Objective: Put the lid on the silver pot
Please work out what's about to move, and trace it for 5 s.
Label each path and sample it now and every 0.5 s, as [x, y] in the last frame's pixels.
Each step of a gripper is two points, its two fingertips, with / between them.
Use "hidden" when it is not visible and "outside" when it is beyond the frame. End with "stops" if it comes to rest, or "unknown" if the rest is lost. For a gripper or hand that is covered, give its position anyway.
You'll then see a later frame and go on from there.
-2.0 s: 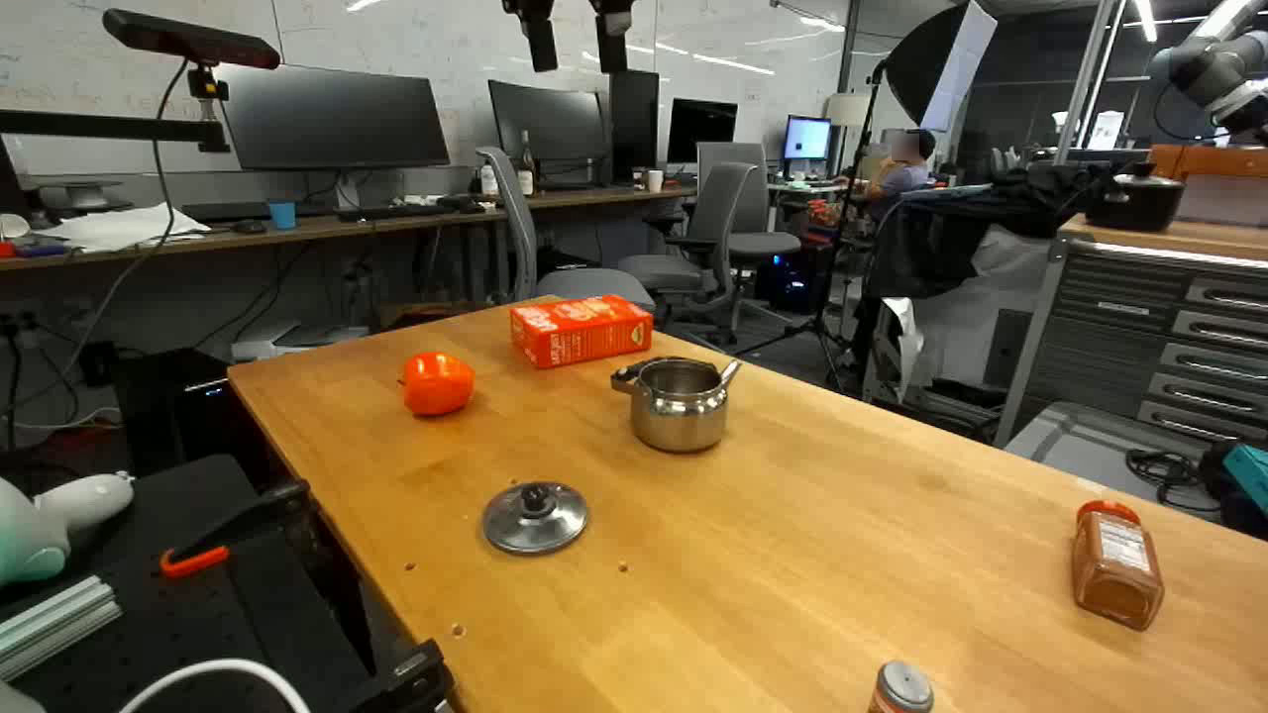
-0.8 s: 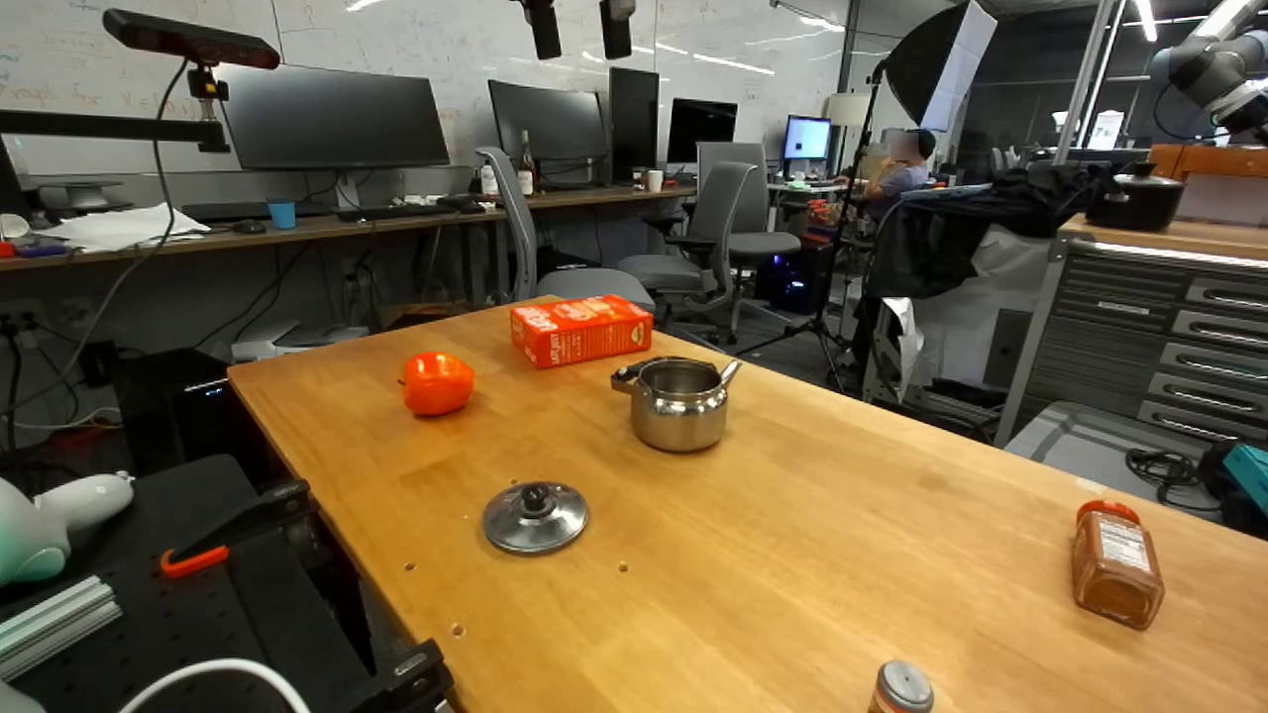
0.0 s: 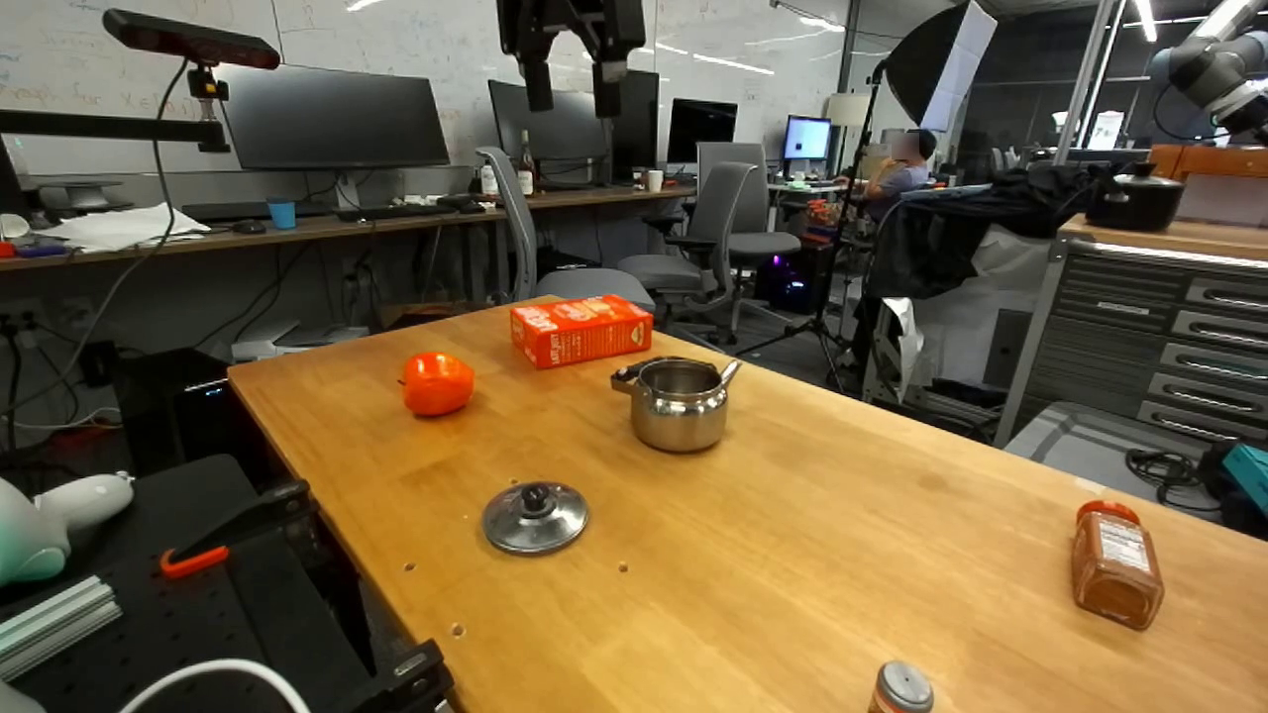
silver pot lid with black knob: [535, 517] [535, 517] [535, 517] [535, 517] [535, 517] [535, 517] [535, 517] [535, 517] [536, 518] [544, 512] [559, 492]
gripper: [610, 115]/[545, 112] [599, 193]/[534, 182] [578, 261]/[514, 241] [569, 313]/[506, 288] [573, 359]/[511, 330] [602, 415]/[533, 381] [596, 475]/[521, 443] [580, 495]/[499, 467] [556, 504]/[516, 491] [549, 503]/[523, 496] [555, 500]/[529, 493]

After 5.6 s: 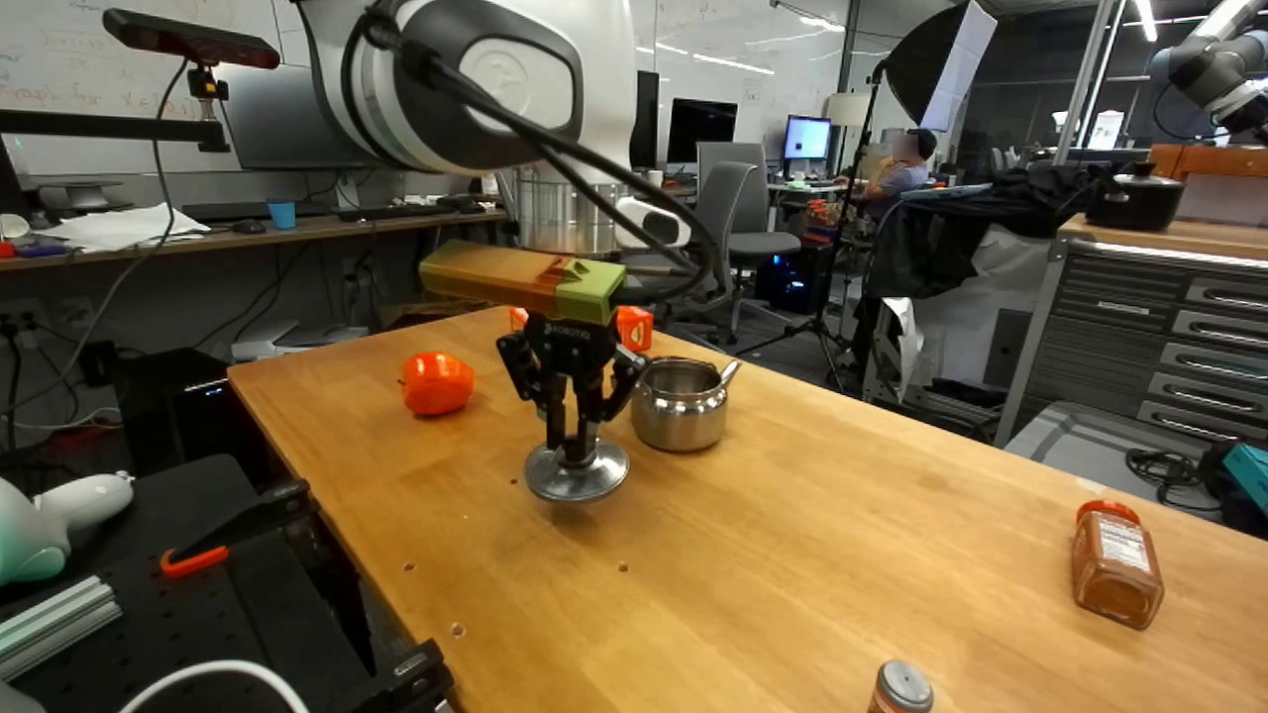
silver pot lid with black knob: [577, 467] [598, 390] [623, 312] [645, 296] [667, 312] [690, 337] [685, 358] stops
gripper: [583, 454]/[557, 448] [603, 368]/[578, 363] [631, 290]/[608, 287] [653, 278]/[632, 275] [675, 296]/[655, 292] [699, 322]/[678, 317] [692, 343]/[672, 338] [687, 350]/[667, 345] [686, 361]/[666, 356] [694, 344]/[674, 339] [698, 346]/[678, 341]

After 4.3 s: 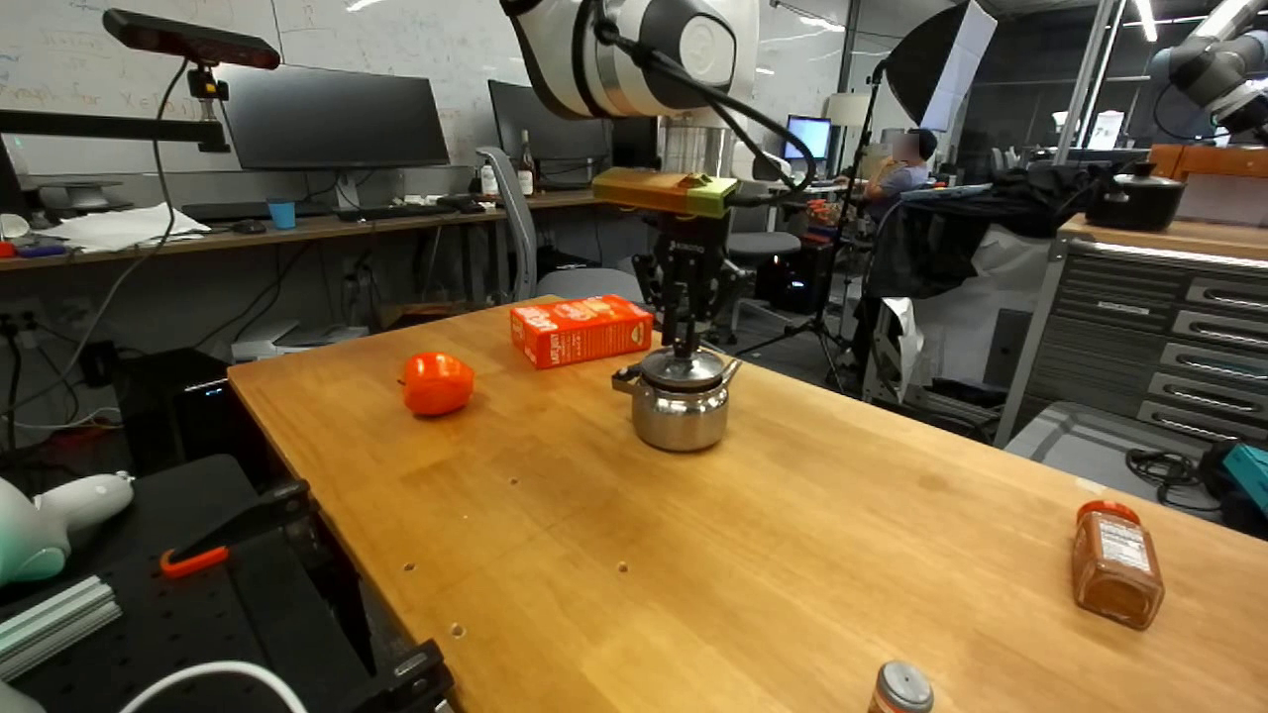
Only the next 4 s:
gripper: [690, 352]/[670, 346] [698, 342]/[678, 337] [691, 360]/[671, 355] [688, 364]/[668, 358] [705, 355]/[654, 341] [714, 273]/[641, 259] [665, 225]/[593, 202] [635, 208]/[554, 189] [627, 203]/[543, 184]

